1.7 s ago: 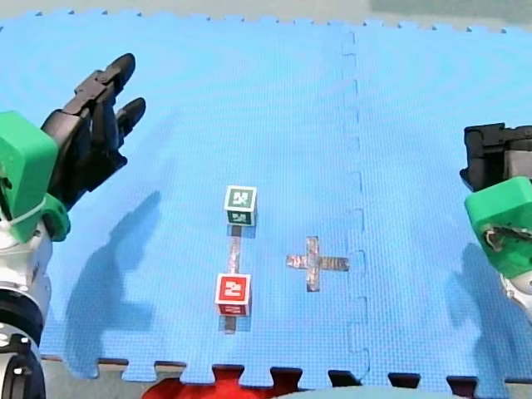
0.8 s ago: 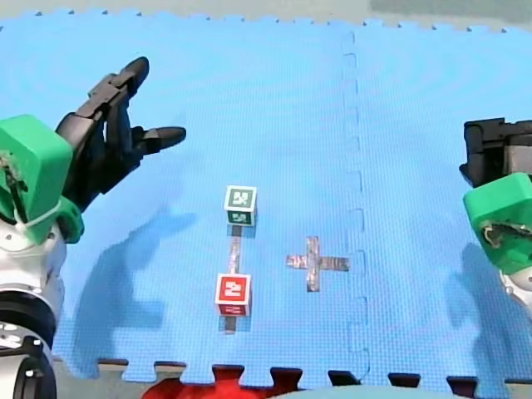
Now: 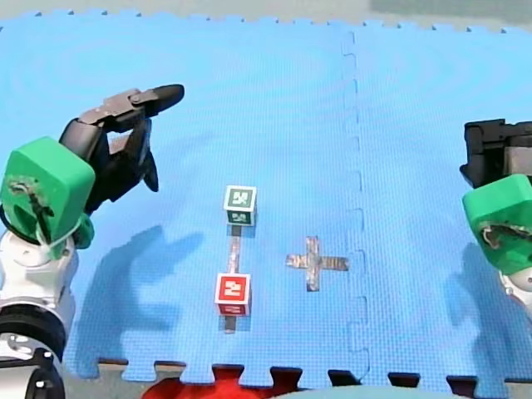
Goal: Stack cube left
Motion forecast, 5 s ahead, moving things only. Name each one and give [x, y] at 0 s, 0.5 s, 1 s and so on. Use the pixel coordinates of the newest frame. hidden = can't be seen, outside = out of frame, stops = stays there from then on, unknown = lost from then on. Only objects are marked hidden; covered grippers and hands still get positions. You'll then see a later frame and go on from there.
robot's left hand: [149, 153] [160, 177] [147, 201] [161, 223] [180, 265] [191, 276] [204, 292] [196, 299] [199, 296] [200, 296] [186, 308]
robot's right hand: [451, 156] [451, 157] [449, 158] [448, 157] [447, 156] [447, 155] [449, 154] [451, 156] [453, 155] [455, 152] [457, 144]

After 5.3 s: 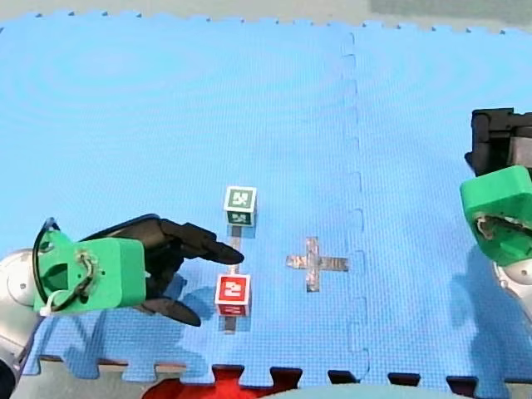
red cube: [233, 294] [233, 294] [235, 300] [235, 301] [234, 300] [240, 295] [258, 269] [273, 253] [297, 224] [301, 218] [301, 216]
robot's left hand: [175, 314] [182, 315] [201, 327] [210, 327] [213, 319] [219, 312] [234, 289] [248, 270] [270, 246] [278, 238] [282, 233]
robot's right hand: [457, 142] [455, 143] [455, 145] [453, 146] [453, 147] [454, 148] [452, 149] [445, 151] [443, 154] [443, 151] [442, 148]

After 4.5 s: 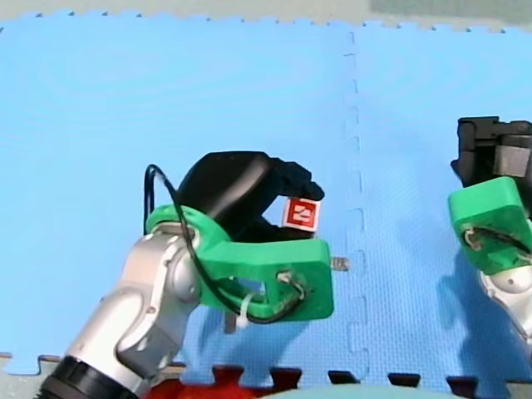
red cube: [301, 218] [301, 216] [300, 214] [300, 213] [305, 231] [307, 239] [311, 253] [312, 251] [306, 250] stops
robot's left hand: [278, 238] [282, 233] [284, 236] [283, 232] [286, 251] [283, 255] [288, 270] [294, 272] [290, 266] stops
robot's right hand: [443, 151] [442, 148] [441, 147] [441, 144] [439, 143] [438, 142] [436, 141] [433, 141] [431, 142] [429, 141] [424, 140]

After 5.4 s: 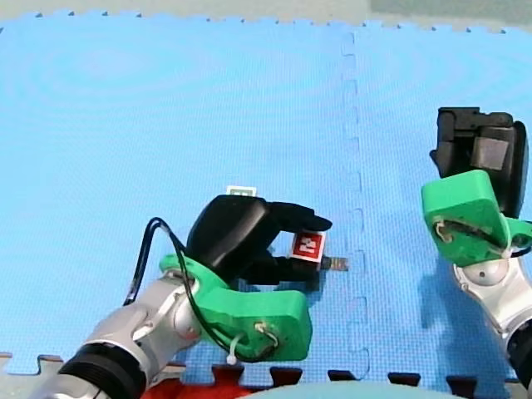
red cube: [308, 251] [308, 260] [304, 263] stops
robot's left hand: [289, 266] [290, 274] [288, 281] [287, 285] [284, 286] [274, 274] [266, 267] [251, 249] [207, 204] [198, 211] [182, 211]
robot's right hand: [422, 140] [419, 138] [415, 135] [414, 137] [412, 138] [413, 139] [412, 141] [412, 146] [426, 157] [426, 158] [435, 158]

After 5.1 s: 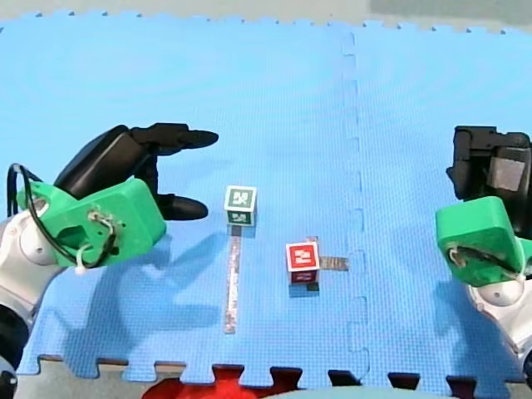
robot's left hand: [182, 209] [189, 210] [199, 212] [198, 221] [194, 237] [194, 237] [197, 248] [199, 248] [195, 239] [207, 237] [218, 244]

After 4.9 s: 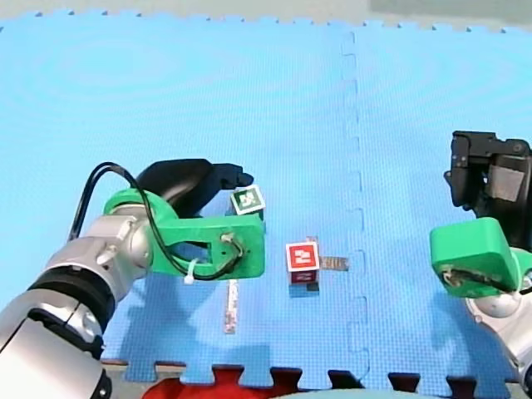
green cube: [248, 207] [249, 208] [250, 213] [249, 220] [246, 204] [243, 160] [244, 140] [262, 155] [281, 177] [290, 191] [290, 208]
robot's left hand: [214, 242] [224, 245] [227, 243] [230, 241] [228, 241] [223, 173] [222, 150] [229, 172] [254, 192] [266, 203] [267, 224]
robot's right hand: [436, 161] [435, 165] [435, 168] [436, 168] [435, 169] [435, 174] [435, 175] [435, 175] [437, 173] stops

